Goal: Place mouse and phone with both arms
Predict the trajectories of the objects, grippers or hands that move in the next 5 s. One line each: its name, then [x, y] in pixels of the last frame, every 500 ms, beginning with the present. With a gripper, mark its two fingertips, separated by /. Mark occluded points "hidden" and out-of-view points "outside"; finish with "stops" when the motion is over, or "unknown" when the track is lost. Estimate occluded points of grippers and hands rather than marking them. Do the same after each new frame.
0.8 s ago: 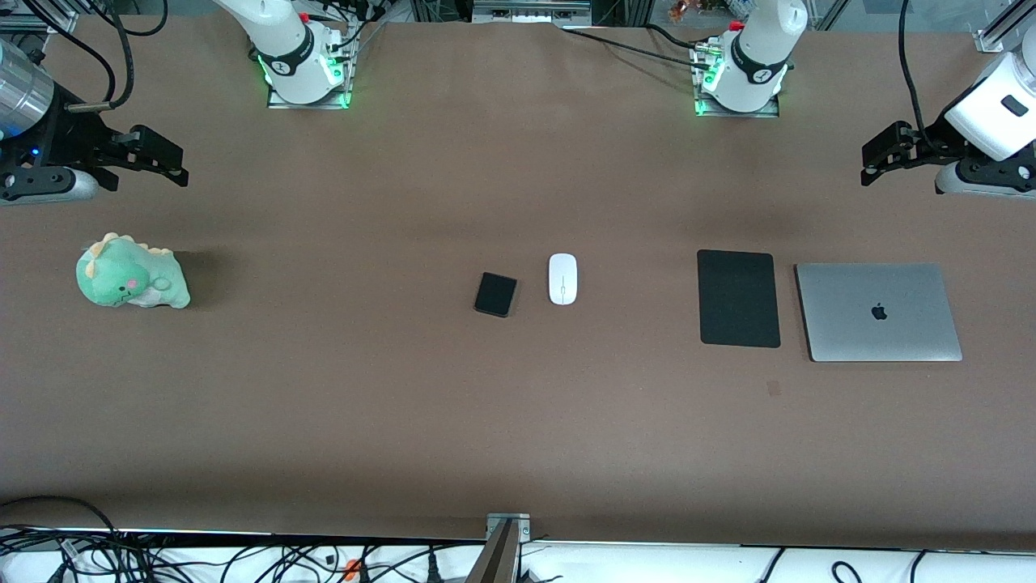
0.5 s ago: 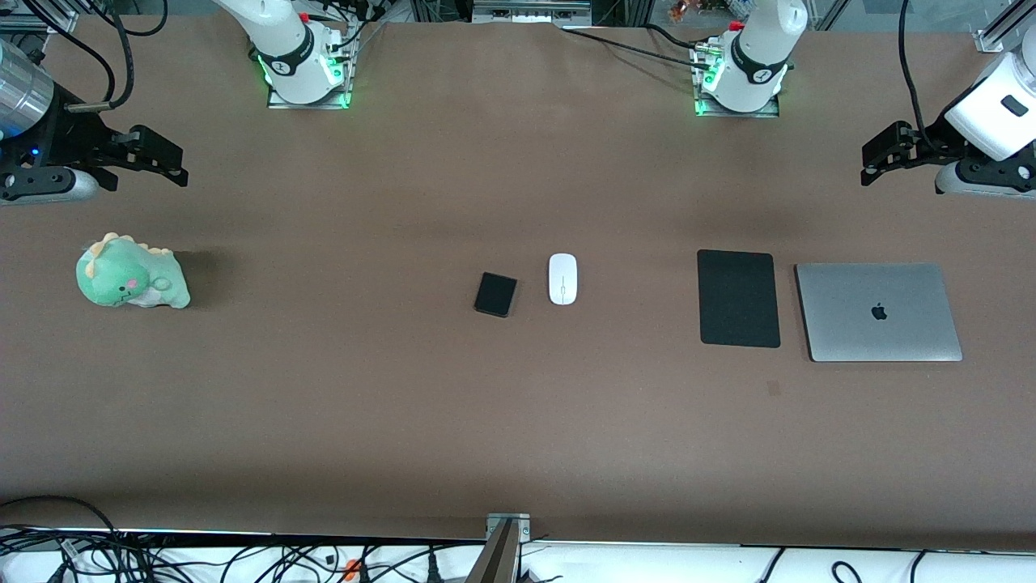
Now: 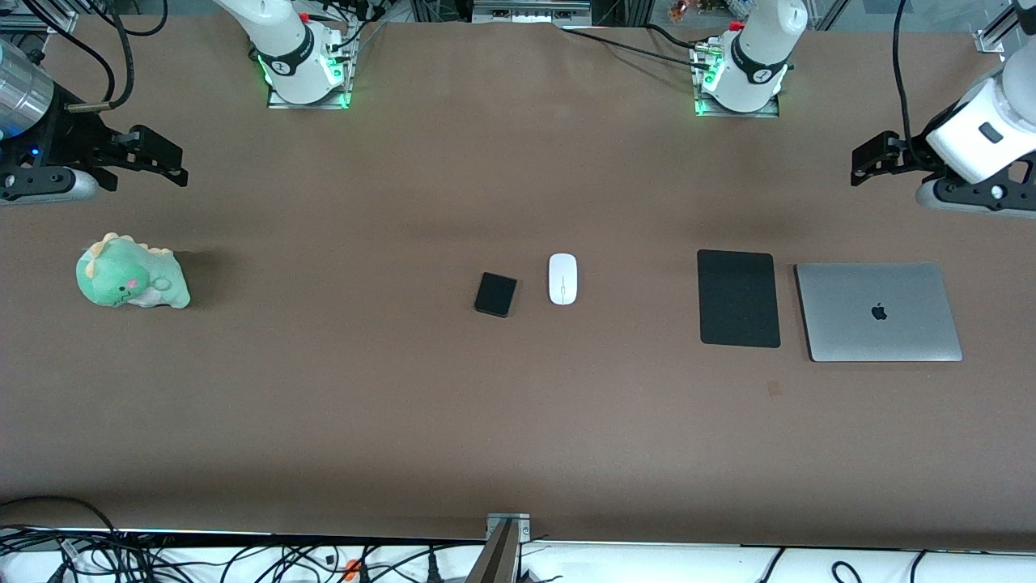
white computer mouse: [562, 279] [562, 279] [562, 279] hidden hidden hidden hidden [777, 300] [757, 301] [745, 301] [745, 301]
robot's left gripper: [855, 180]/[919, 187] [777, 210]/[832, 223] [629, 283]/[676, 297] [543, 297]/[587, 300] [541, 276]/[581, 280] [549, 278]/[576, 280] [623, 275]/[653, 276] [754, 296]/[784, 299] [734, 302]/[761, 306] [726, 298]/[762, 304] [745, 288]/[789, 295]
robot's right gripper: [118, 184]/[182, 180] [117, 184]/[181, 180] [117, 184]/[181, 180] [117, 184]/[181, 180] [117, 184]/[181, 180] [119, 184]/[182, 179] [138, 186]/[200, 181] [251, 225]/[308, 225] [378, 263]/[428, 270] [458, 282]/[498, 294] [473, 294]/[512, 306]

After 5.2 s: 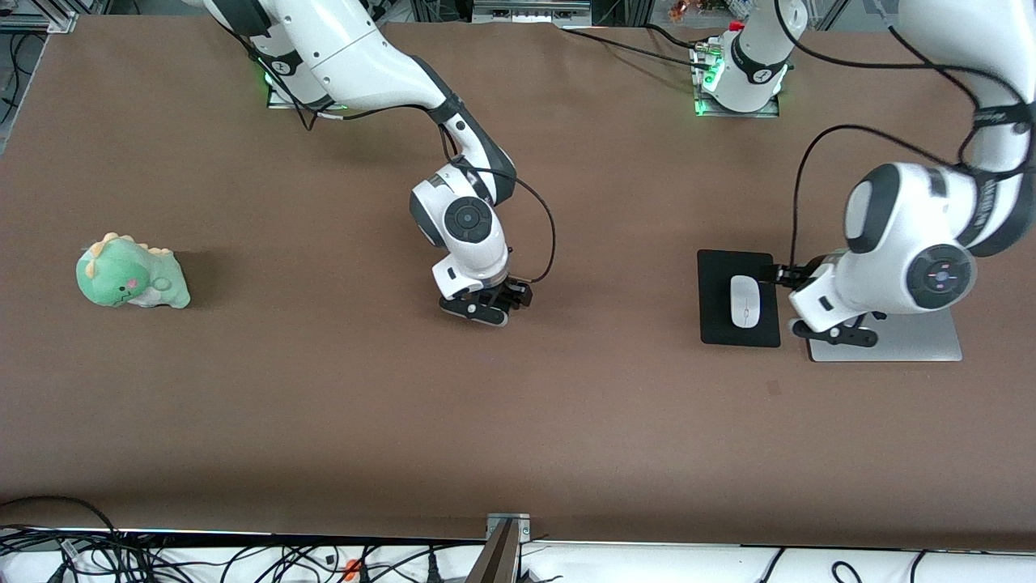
small black phone: [495, 295] [495, 295] [400, 316] [310, 334] stops
robot's left gripper: [765, 276]/[814, 283] [810, 234]/[870, 244] [824, 195]/[888, 204] [851, 191]/[923, 198] [868, 199]/[939, 206] [868, 200]/[939, 204] [868, 200]/[939, 204] [865, 200]/[936, 204] stops
robot's right gripper: [477, 292]/[515, 303] [477, 295]/[509, 304] [383, 312]/[420, 314] [288, 336]/[324, 334] [286, 335]/[322, 334] [260, 338]/[305, 339] [174, 242]/[231, 242] [121, 200]/[182, 203] [102, 205]/[168, 208] stops

